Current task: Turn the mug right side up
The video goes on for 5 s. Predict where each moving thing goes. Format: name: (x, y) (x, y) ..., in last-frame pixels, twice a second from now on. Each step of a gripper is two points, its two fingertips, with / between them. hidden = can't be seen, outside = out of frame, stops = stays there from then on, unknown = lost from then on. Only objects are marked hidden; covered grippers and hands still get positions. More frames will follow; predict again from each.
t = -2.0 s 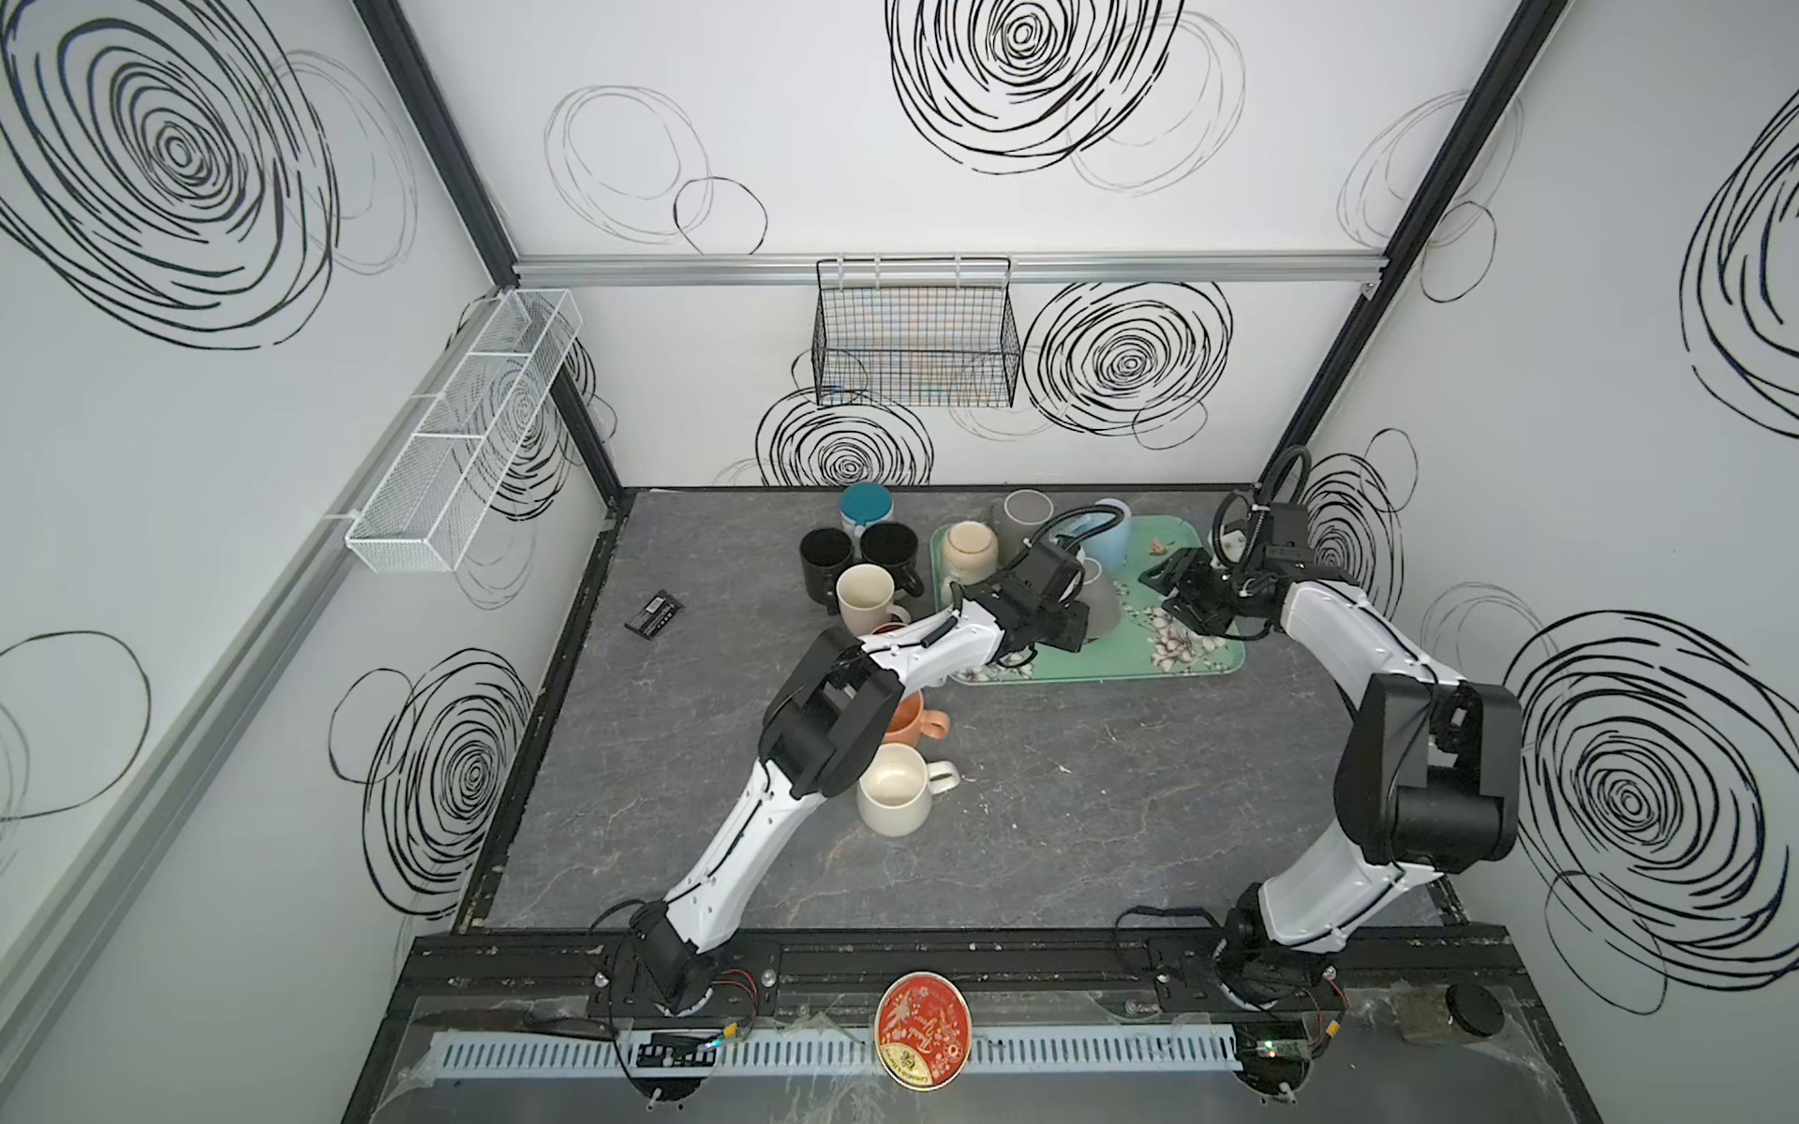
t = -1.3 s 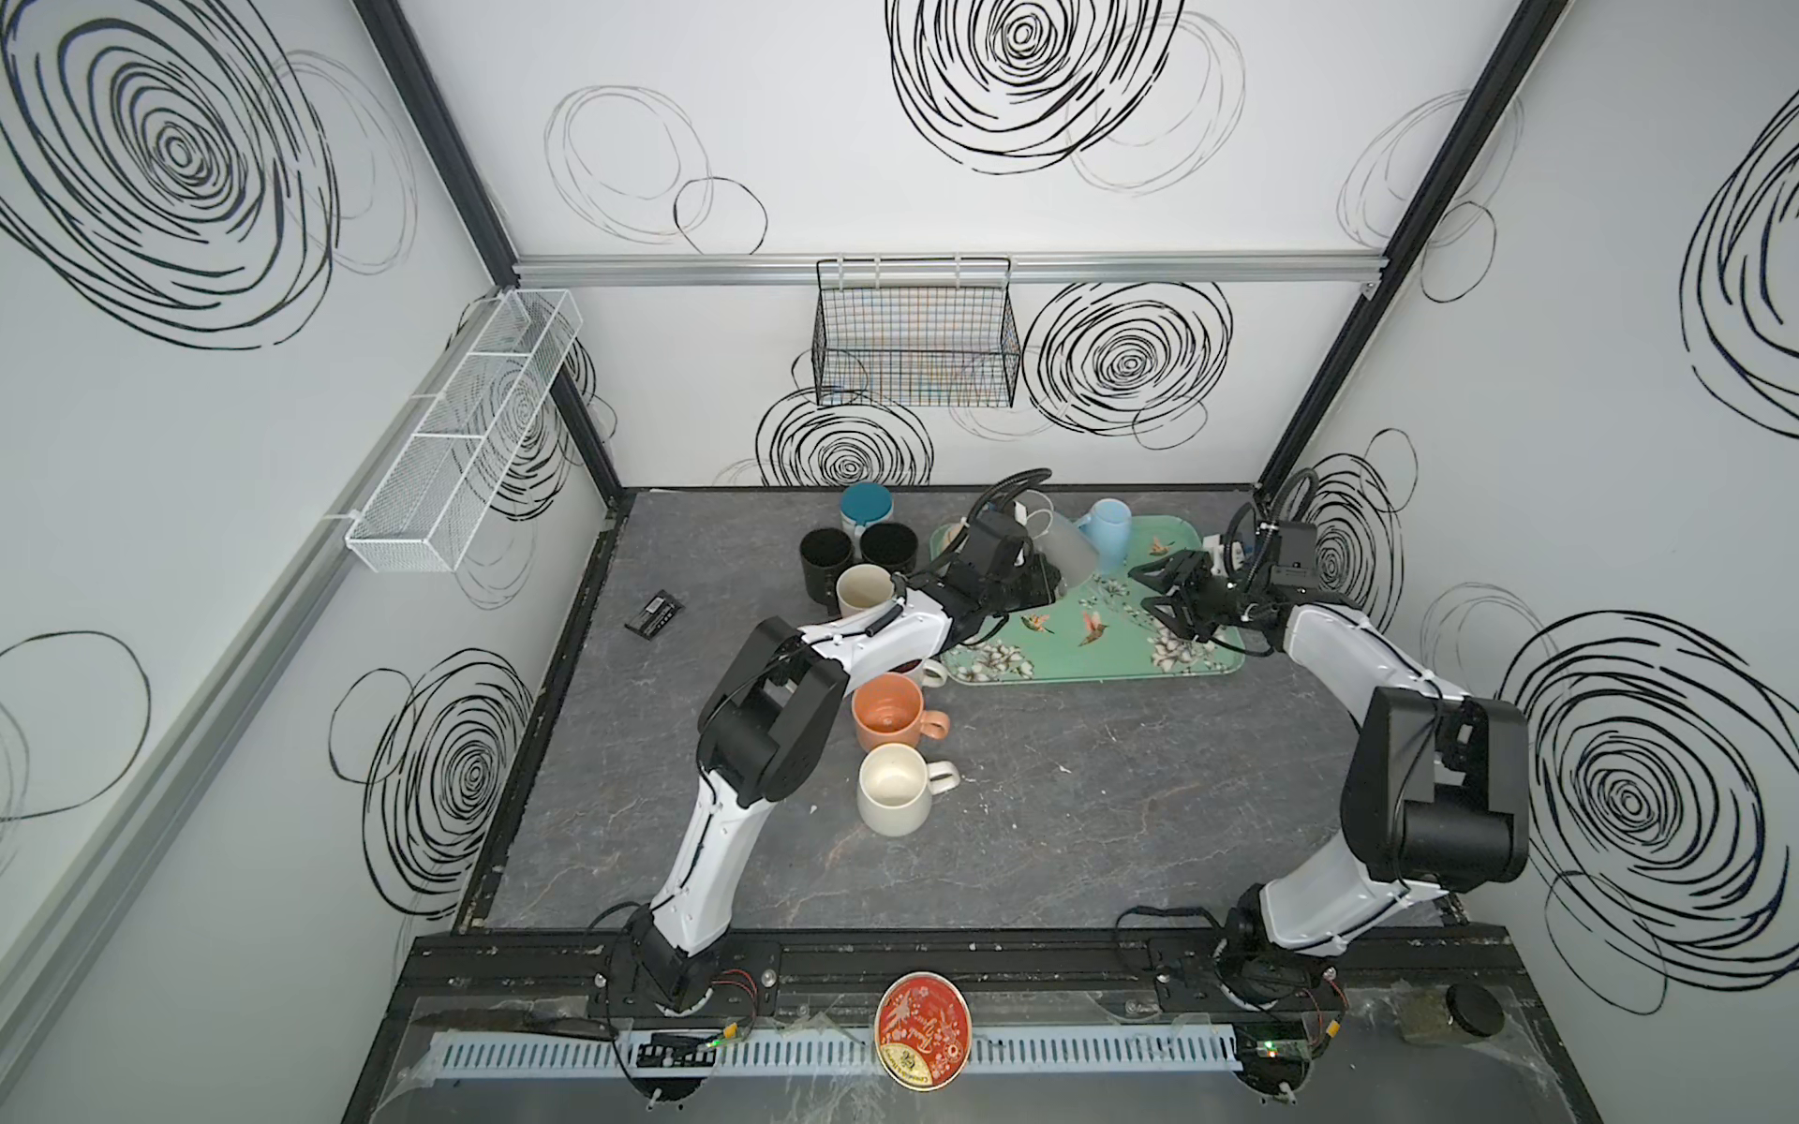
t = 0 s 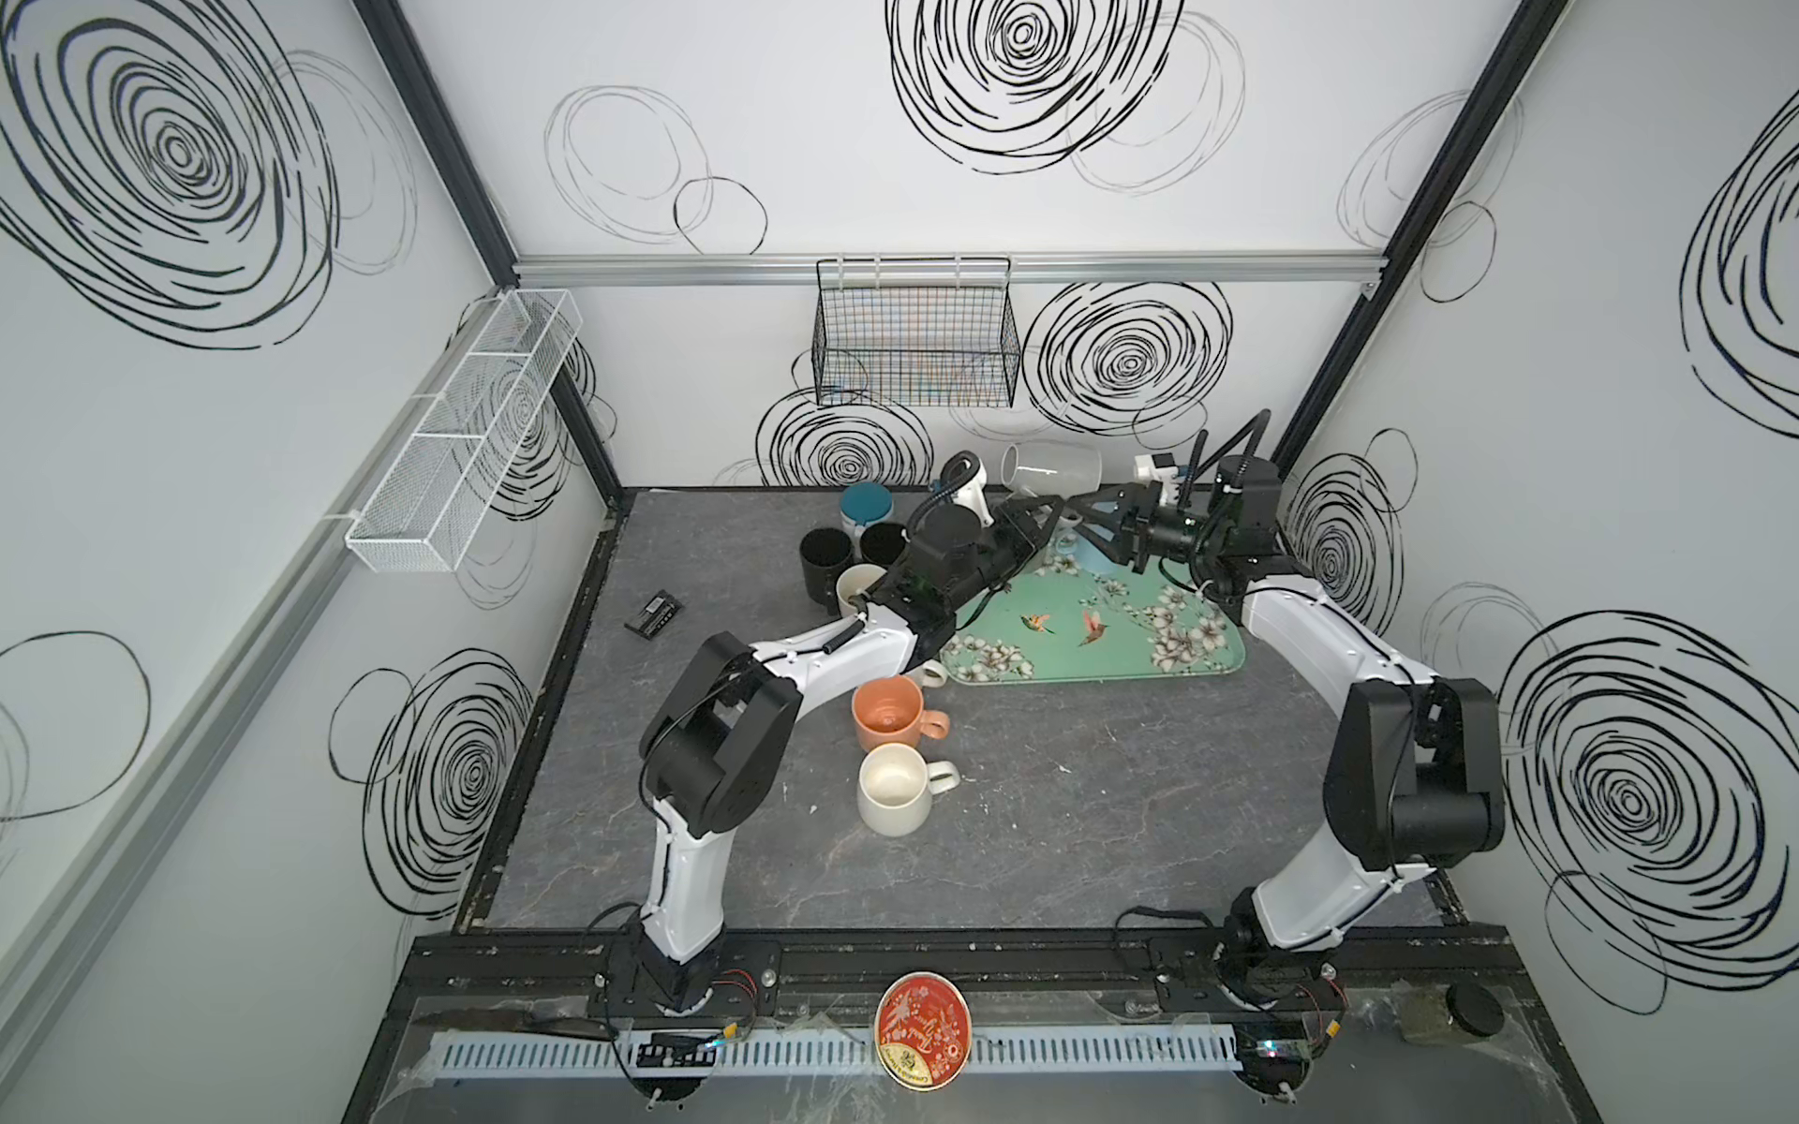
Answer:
light gray mug with cream interior: (1054, 472) (1021, 463) (965, 468) (870, 496) (817, 546) (795, 584) stops
robot's left gripper: (1058, 505)/(1062, 500) (1041, 494)/(1045, 488) (937, 515)/(949, 502) (801, 564)/(819, 549) (706, 622)/(725, 602) (696, 647)/(716, 627) (710, 675)/(730, 654) (731, 678)/(749, 657) (747, 679)/(763, 658) (778, 666)/(791, 650) (811, 641)/(823, 626)
robot's right gripper: (1068, 503)/(1069, 519) (1047, 496)/(1047, 501) (985, 490)/(988, 494) (892, 515)/(898, 516) (811, 591)/(817, 587) (820, 616)/(826, 612) (827, 624)/(833, 620) (828, 636)/(839, 628) (816, 642)/(836, 626) (833, 569)/(859, 555) (966, 490)/(996, 487)

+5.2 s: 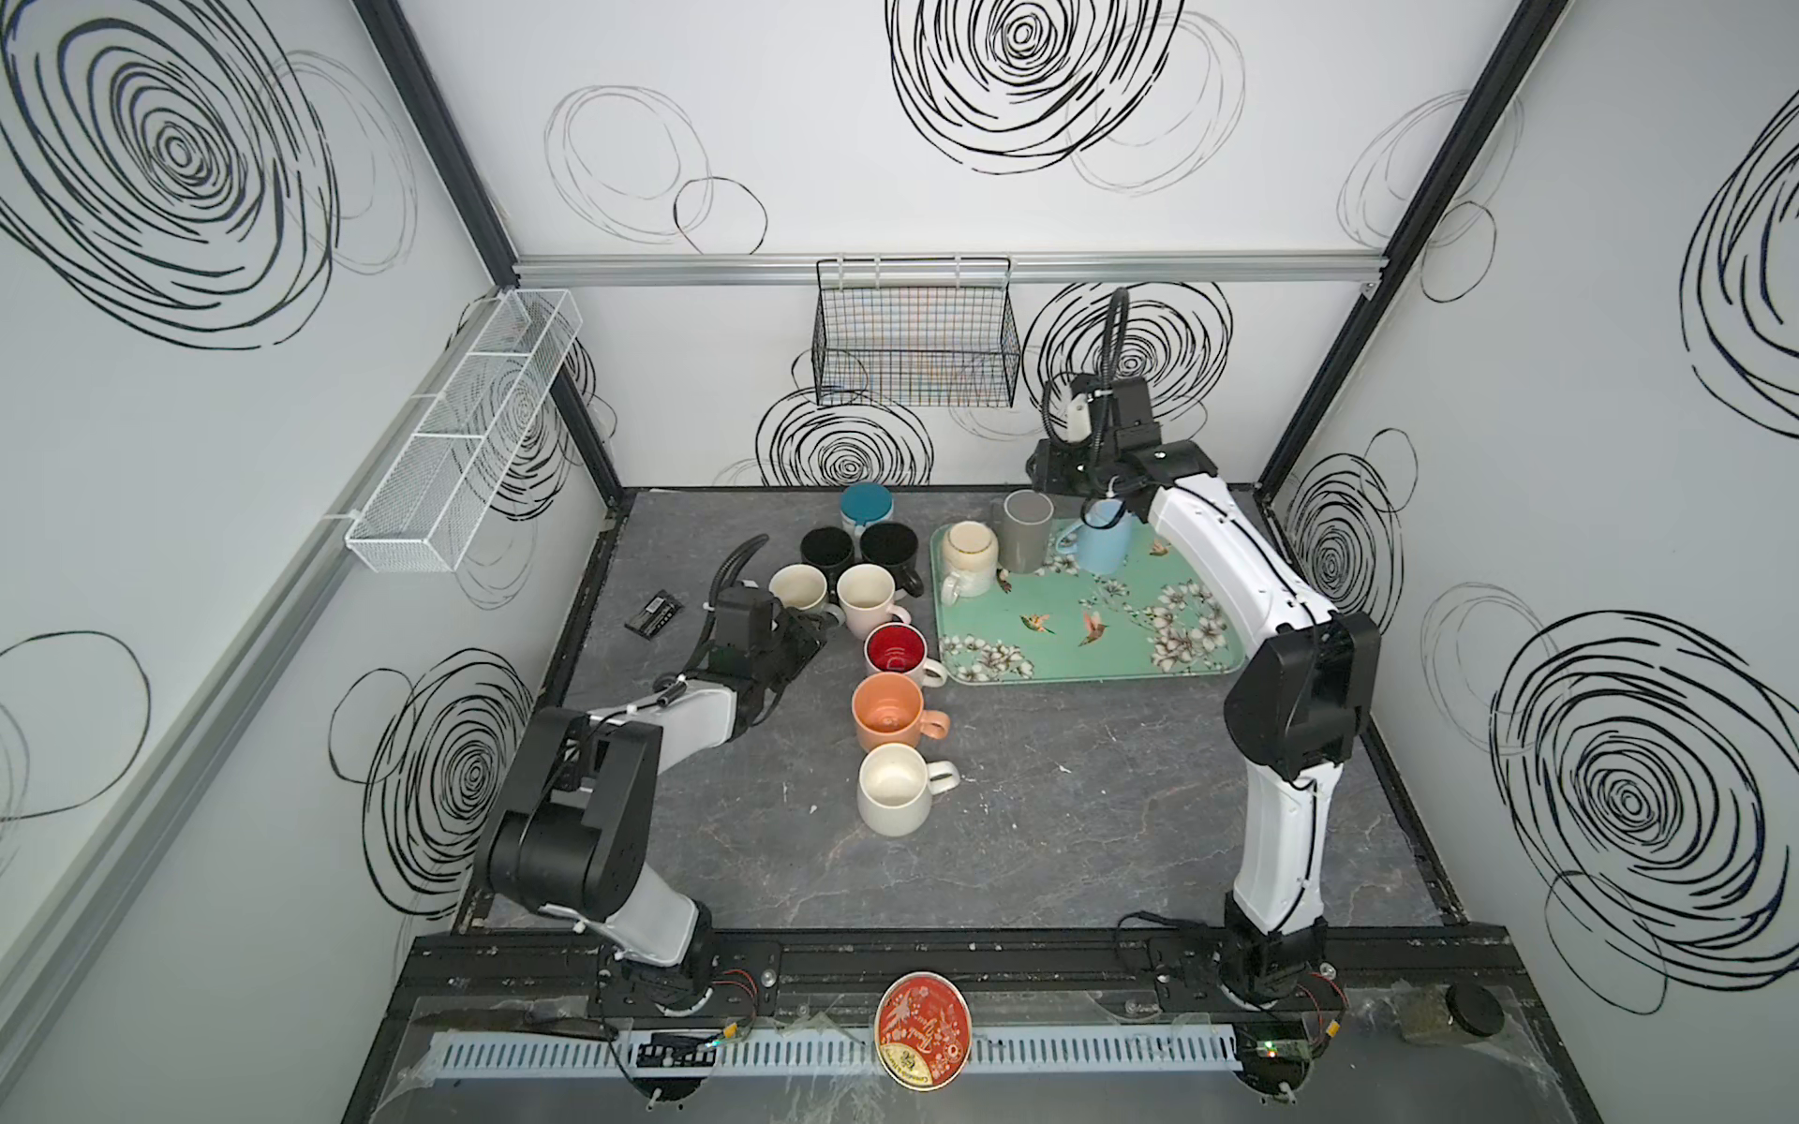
light blue mug: (1102, 534) (1102, 534) (1092, 549) (1079, 568) (1057, 607) (1057, 607) (1057, 607) (1067, 609) (1079, 620) stops
robot's left gripper: (809, 638)/(822, 623) (810, 578)/(828, 564) (829, 596)/(849, 583) (865, 595)/(888, 584) (960, 602)/(987, 605) (1004, 617)/(1033, 638) (1015, 606)/(1041, 629) (1045, 598)/(1072, 617) (1032, 636)/(1062, 649) (980, 637)/(1013, 649) (979, 632)/(1013, 643)
robot's right gripper: (1029, 466)/(1059, 468) (1104, 479)/(1136, 489) (1086, 487)/(1113, 495) (1066, 524)/(1090, 530) (1034, 564)/(1058, 565) (1058, 529)/(1086, 534) (1081, 593)/(1109, 607) (1086, 608)/(1116, 627) (1102, 614)/(1142, 633) (1046, 630)/(1094, 643) (1074, 640)/(1110, 645)

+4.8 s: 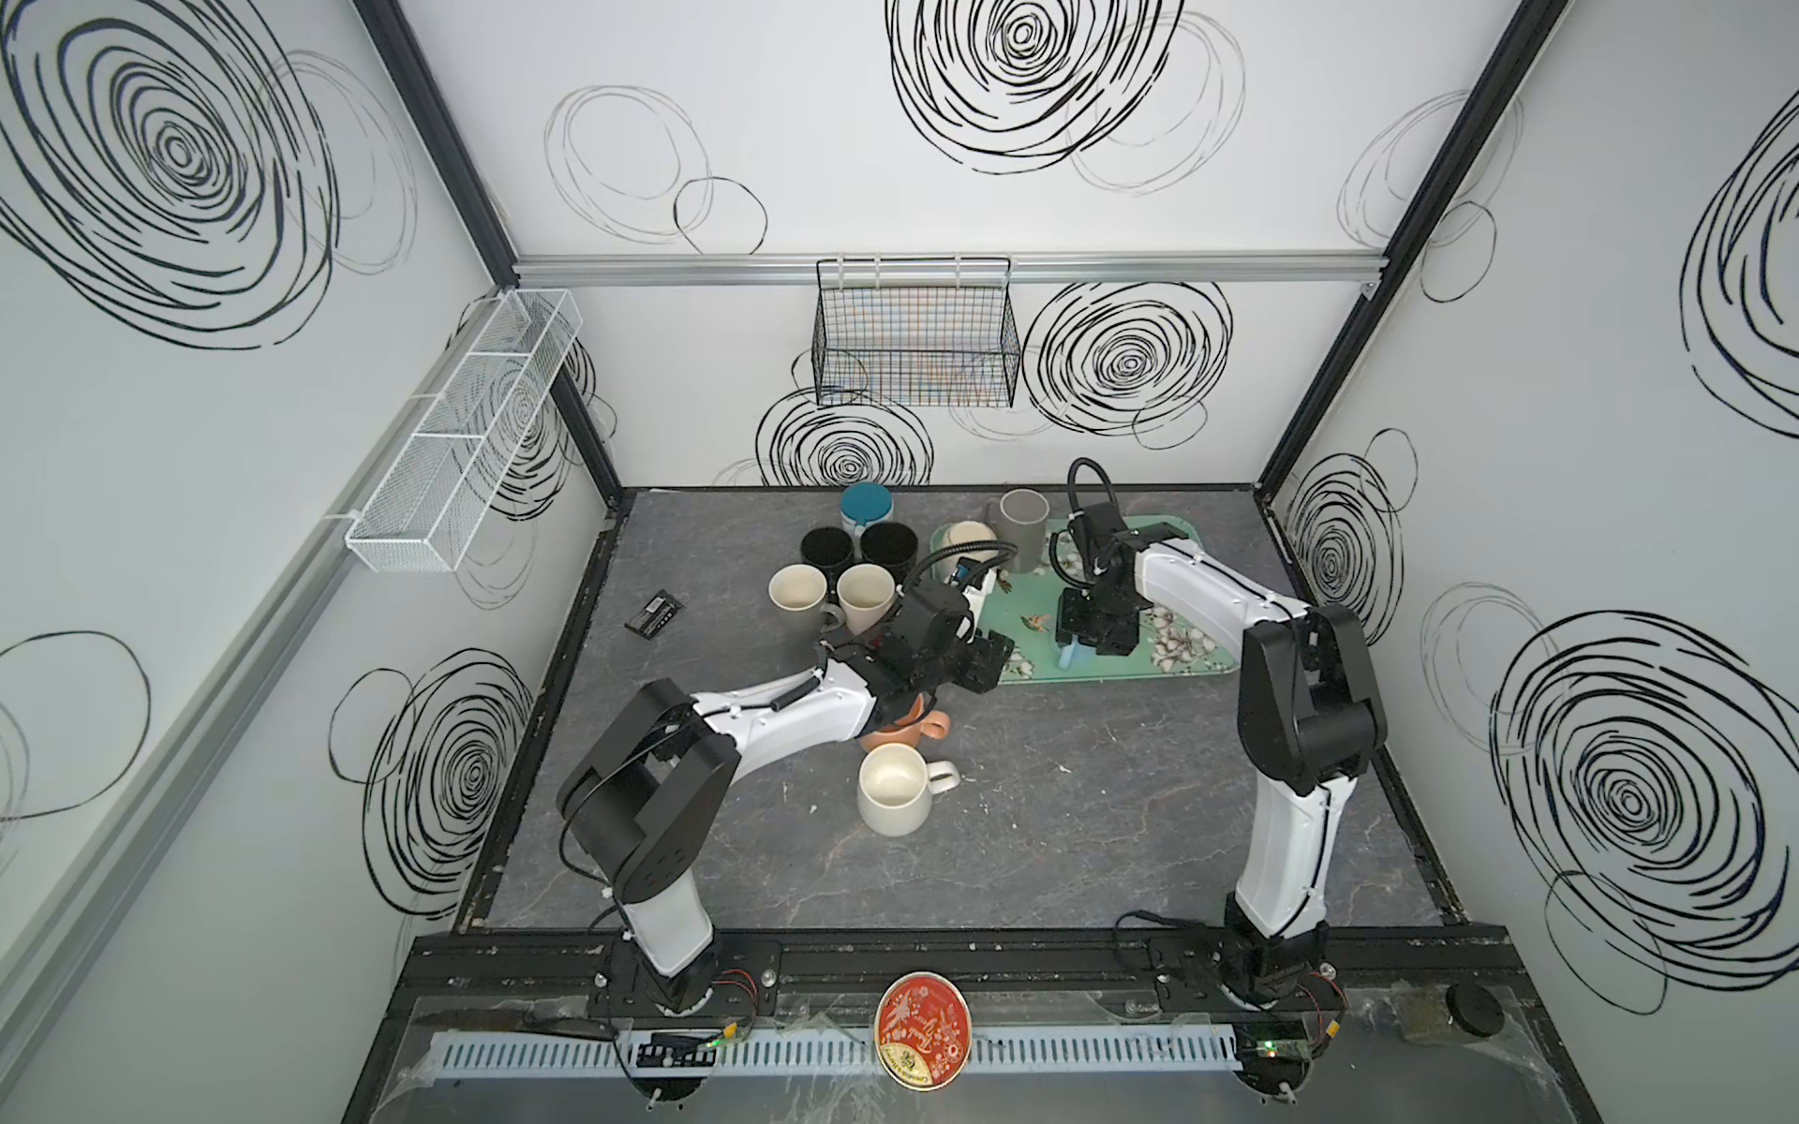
light blue mug: (1085, 629) (1096, 623) (1099, 617) (1095, 596) (1080, 550) (1053, 512) (1016, 495) (979, 478) (850, 507) (786, 612) (795, 649)
robot's left gripper: (977, 633)/(1011, 645) (1006, 619)/(1039, 631) (1011, 623)/(1044, 634) (1002, 610)/(1035, 616) (1018, 592)/(1046, 589) (992, 562)/(1010, 544) (995, 529)/(1002, 515) (989, 506)/(991, 501) (837, 533)/(843, 529) (753, 672)/(761, 668) (788, 688)/(795, 684)
robot's right gripper: (1064, 643)/(1100, 650) (1086, 634)/(1108, 637) (1097, 632)/(1105, 633) (1100, 614)/(1107, 617) (1082, 572)/(1087, 576) (1049, 525)/(1052, 528) (1014, 511)/(1016, 512) (1008, 502)/(1012, 508) (1014, 503)/(1023, 509) (1010, 515)/(1019, 524) (1024, 539)/(1035, 552)

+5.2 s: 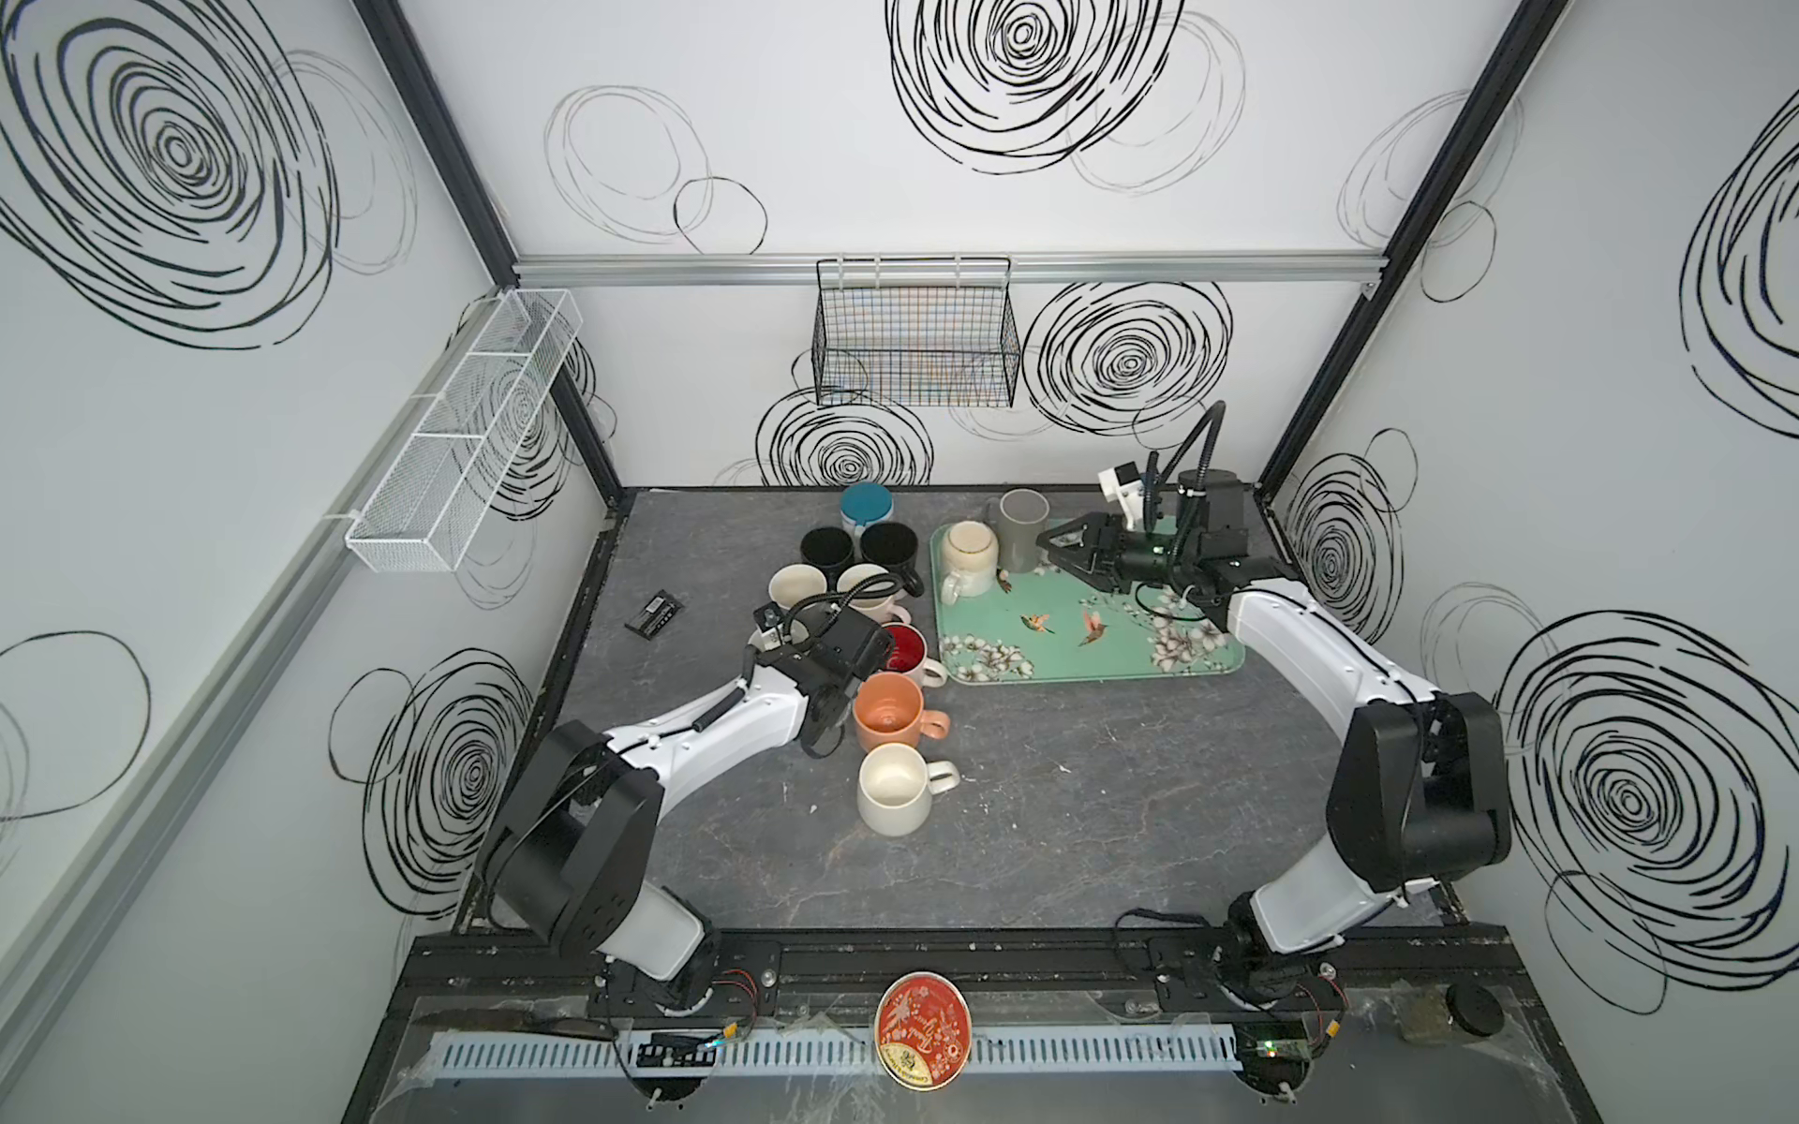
robot's left gripper: (793, 688)/(800, 684) (813, 667)/(826, 657) (816, 662)/(847, 635) (797, 641)/(843, 606) (818, 598)/(871, 581) (851, 589)/(900, 577) (856, 593)/(904, 581) (876, 598)/(924, 586) (922, 614)/(970, 606) (960, 577)/(999, 563) (974, 561)/(1010, 546)
robot's right gripper: (1037, 542)/(1048, 555) (1046, 539)/(1057, 553) (1055, 537)/(1066, 551) (1062, 542)/(1079, 557) (1031, 512)/(1054, 524) (1019, 451)/(1042, 460) (1007, 478)/(1025, 484) (1018, 515)/(1034, 518) (1043, 543)/(1063, 548) (1040, 477)/(1063, 484) (1028, 507)/(1039, 510)

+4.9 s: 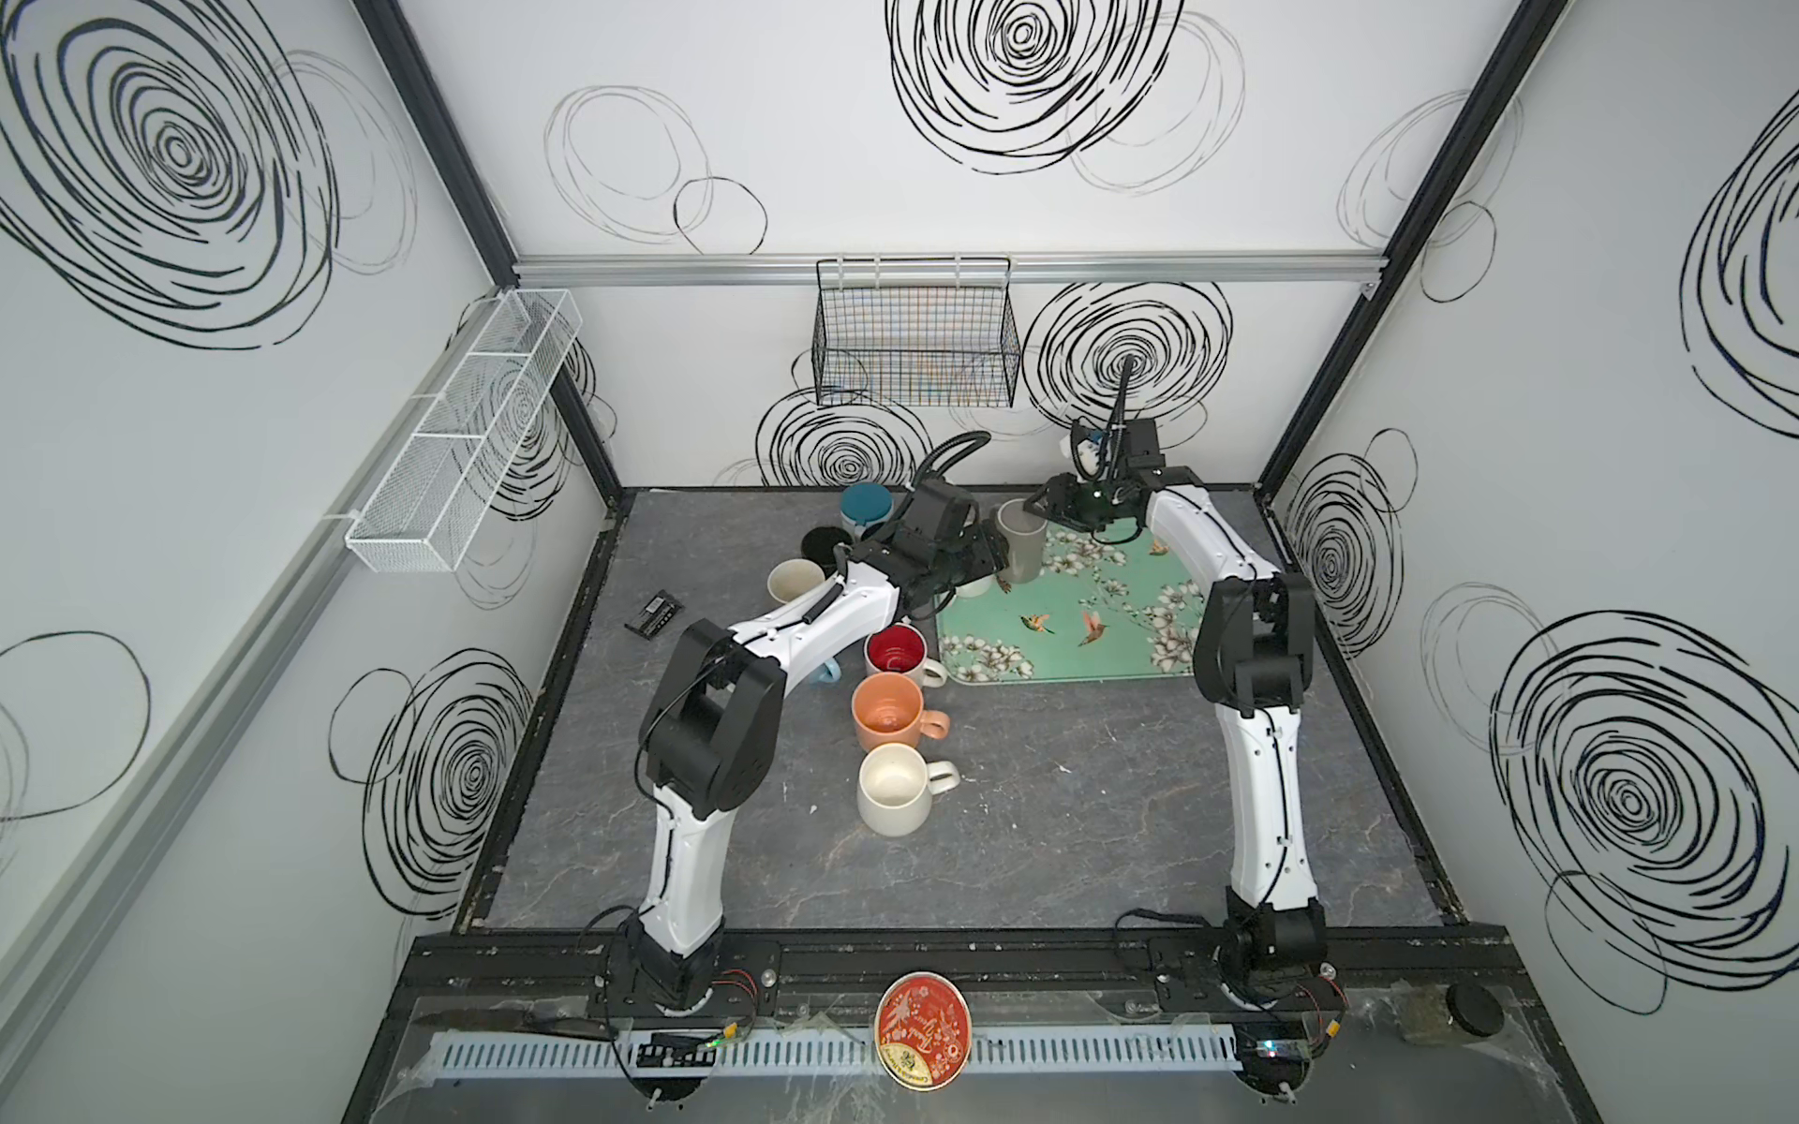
tall gray mug: (1020, 537) (1023, 554) (1022, 561) (1021, 568) (1022, 577) (1029, 597) (1028, 614) (1024, 609) (1026, 608) (1029, 609) (1048, 590)
robot's left gripper: (970, 559)/(1007, 544) (989, 562)/(1022, 548) (1002, 564)/(1029, 551) (1007, 570)/(1033, 558) (1008, 576)/(1034, 564) (1007, 582)/(1033, 571) (1011, 576)/(1039, 565) (975, 554)/(1005, 541) (950, 584)/(981, 571) (941, 583)/(973, 570) (935, 583)/(970, 568)
robot's right gripper: (1026, 507)/(1040, 512) (1043, 528)/(1051, 531) (1038, 553)/(1050, 560) (1049, 496)/(1062, 503) (1034, 539)/(1046, 544) (1057, 590)/(1069, 595) (1062, 604)/(1083, 609) (1016, 638)/(1047, 633) (1028, 646)/(1060, 640) (1044, 640)/(1051, 638) (1063, 627)/(1070, 627)

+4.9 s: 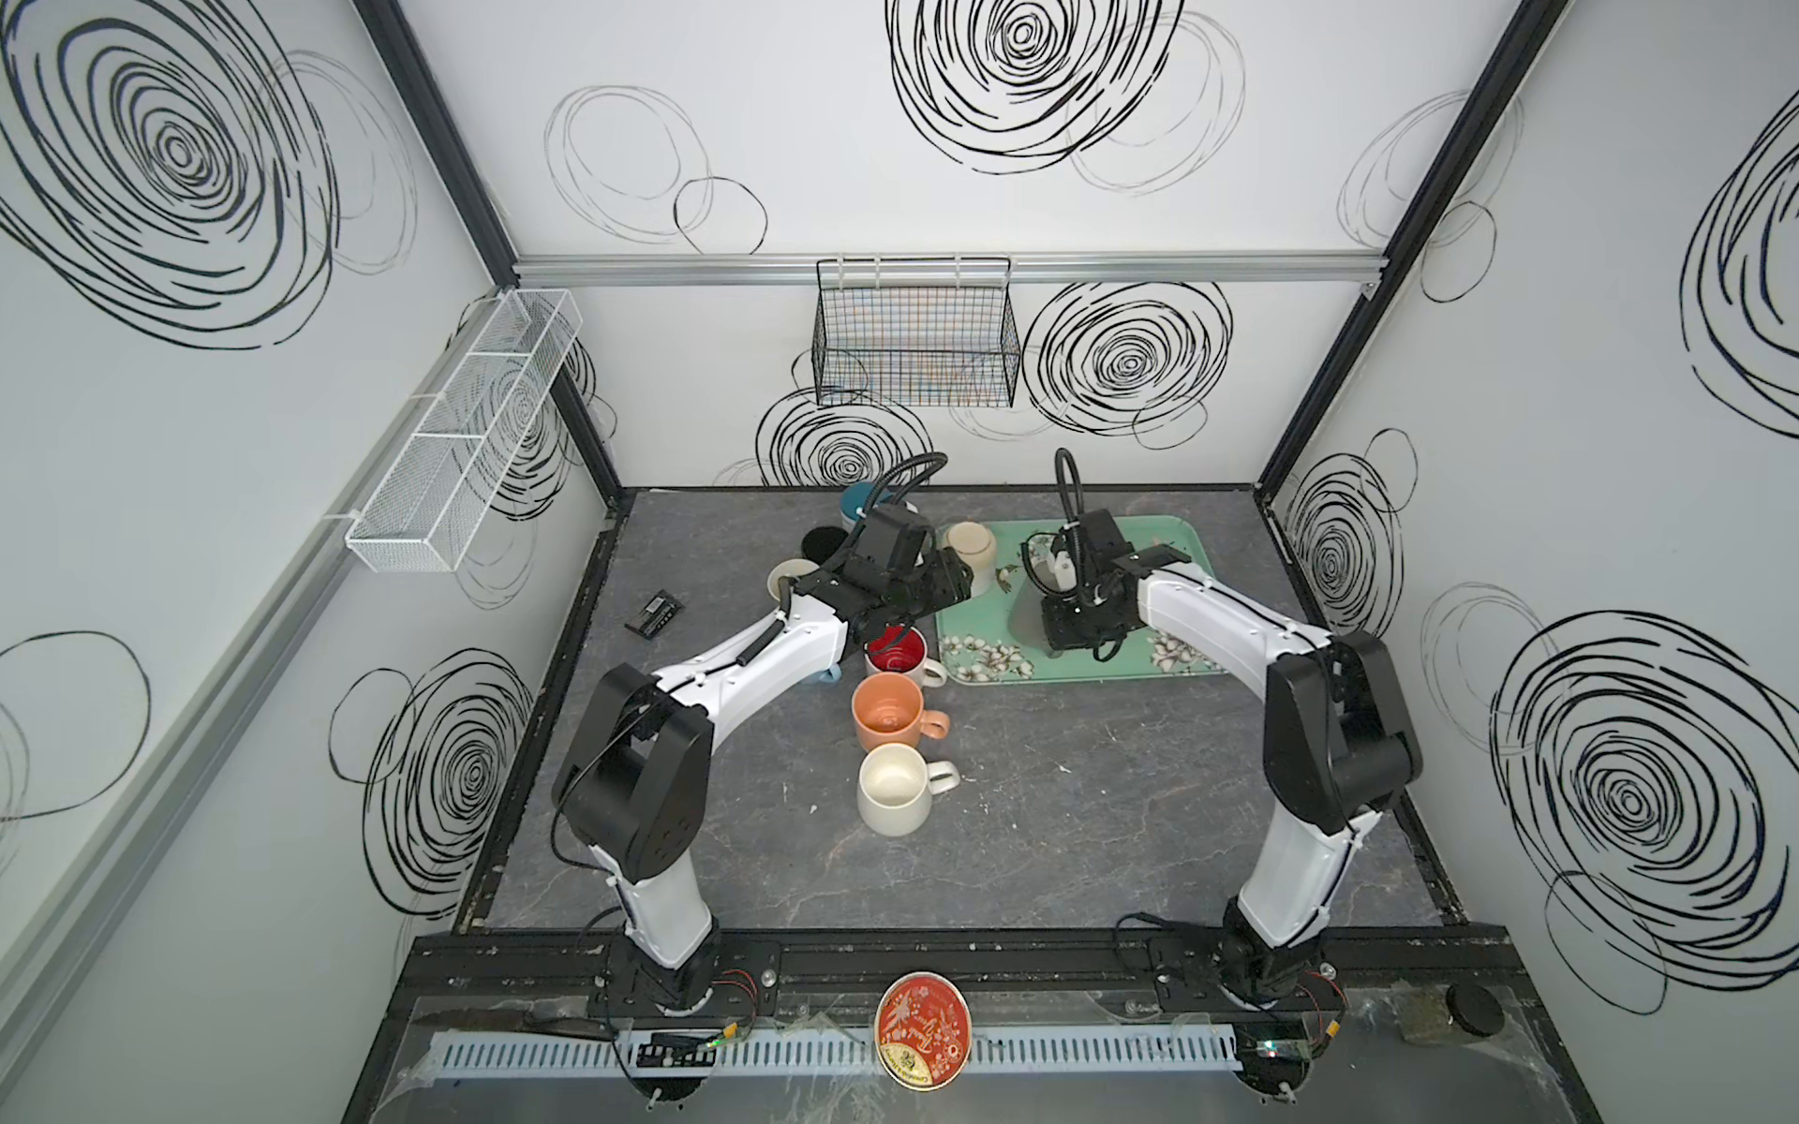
tall gray mug: (1040, 607) (1058, 534) (1027, 485) (987, 468) (976, 462) (955, 470) (851, 519) (751, 615) (744, 690) (792, 705) (814, 708)
robot's left gripper: (935, 587)/(969, 573) (943, 574)/(970, 553) (968, 541)/(982, 517) (969, 527)/(977, 508) (970, 505)/(971, 500) (953, 512)/(954, 507) (853, 548)/(857, 542) (739, 629)/(745, 623) (749, 718)/(757, 713) (788, 725)/(795, 720) (805, 728)/(820, 716)
robot's right gripper: (1054, 635)/(1061, 635) (1058, 570)/(1063, 573) (1028, 519)/(1031, 521) (982, 511)/(984, 513) (979, 505)/(980, 507) (974, 500)/(980, 507) (979, 500)/(987, 506) (977, 507)/(985, 514) (974, 536)/(989, 542) (999, 596)/(1023, 597) (1002, 598)/(1026, 598)

